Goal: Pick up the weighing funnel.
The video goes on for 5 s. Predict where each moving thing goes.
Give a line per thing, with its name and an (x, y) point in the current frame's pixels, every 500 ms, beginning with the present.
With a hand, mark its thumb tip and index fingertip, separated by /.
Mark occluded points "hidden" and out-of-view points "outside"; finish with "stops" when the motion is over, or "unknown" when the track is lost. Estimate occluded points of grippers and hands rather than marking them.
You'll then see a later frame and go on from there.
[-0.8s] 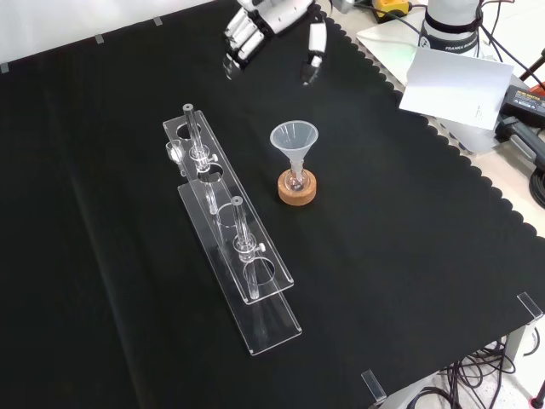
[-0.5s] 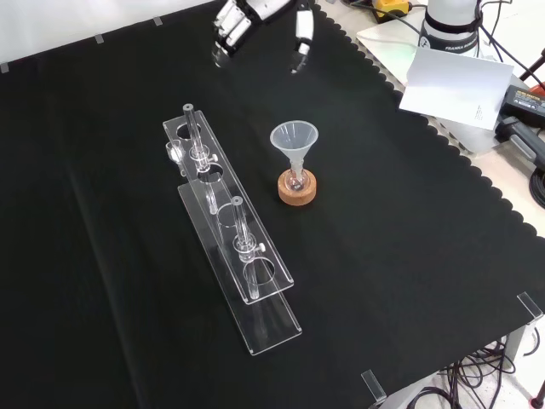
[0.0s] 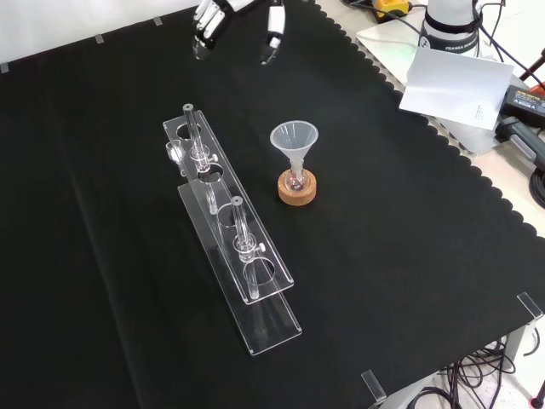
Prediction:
white five-fingered robot hand: (264, 63)/(199, 58) (236, 71)/(175, 68) (215, 92)/(157, 93) (195, 112)/(139, 118) (194, 123)/(138, 132) (199, 130)/(144, 139) (203, 135)/(148, 143) (202, 140)/(148, 149) (200, 145)/(146, 155) stops

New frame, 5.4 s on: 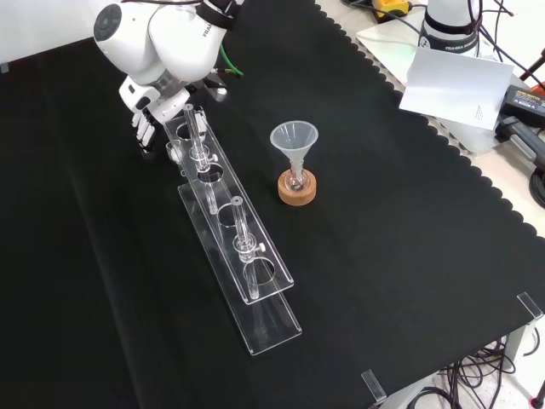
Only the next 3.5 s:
small clear glass weighing funnel: (176, 155) (176, 155) (176, 155) (175, 155) (175, 152) (172, 139) (173, 126) (180, 113)
white five-fingered robot hand: (198, 147)/(150, 158) (193, 149)/(157, 157) (188, 151)/(163, 156) (187, 151)/(163, 157) (187, 147)/(163, 151) (185, 133)/(160, 137) (188, 120)/(161, 123) (194, 108)/(167, 109)

